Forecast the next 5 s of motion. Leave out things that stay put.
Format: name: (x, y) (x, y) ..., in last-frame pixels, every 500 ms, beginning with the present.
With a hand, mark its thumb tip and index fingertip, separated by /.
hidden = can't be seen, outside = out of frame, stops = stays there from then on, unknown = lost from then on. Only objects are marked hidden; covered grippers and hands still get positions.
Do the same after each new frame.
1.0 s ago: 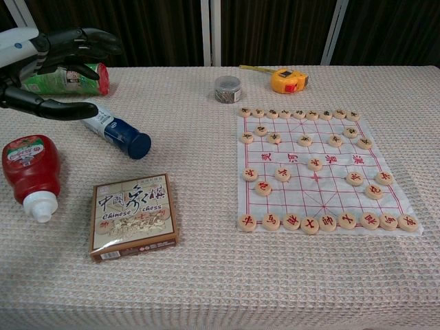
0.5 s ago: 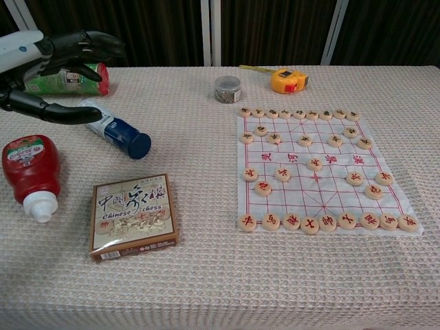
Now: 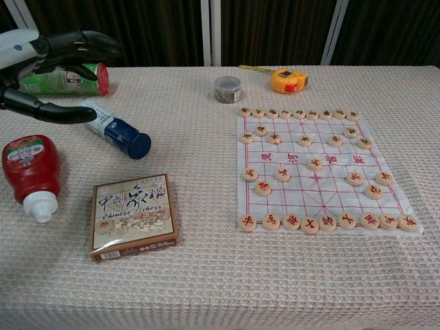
round wooden chess piece with red character: (315, 164) (315, 164) (315, 164) (315, 164) (315, 164) (315, 164) (315, 164) (316, 160) (315, 152) stops
left robot hand: (96, 114)/(96, 78) (76, 121)/(65, 68) (27, 133)/(6, 67) (14, 135)/(0, 74) (5, 146)/(0, 85) (1, 148)/(0, 88) outside outside outside outside outside
right robot hand: outside outside (415, 149)/(378, 108) (368, 168)/(338, 137) (341, 172)/(322, 149) (327, 173)/(313, 153) (321, 174)/(311, 158) (318, 168)/(311, 154) (316, 160)/(309, 145) (314, 158)/(304, 139) (324, 150)/(306, 117)

